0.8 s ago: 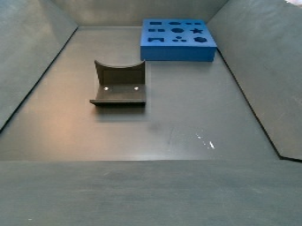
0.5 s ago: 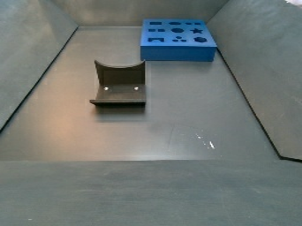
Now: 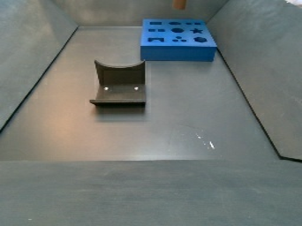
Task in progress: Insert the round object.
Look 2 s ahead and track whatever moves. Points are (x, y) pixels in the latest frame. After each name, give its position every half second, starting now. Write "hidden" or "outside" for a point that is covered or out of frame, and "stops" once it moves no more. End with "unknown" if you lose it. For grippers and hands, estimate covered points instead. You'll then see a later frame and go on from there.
brown cylinder peg: (179, 2) (180, 6) (179, 10) (179, 14) (178, 18)

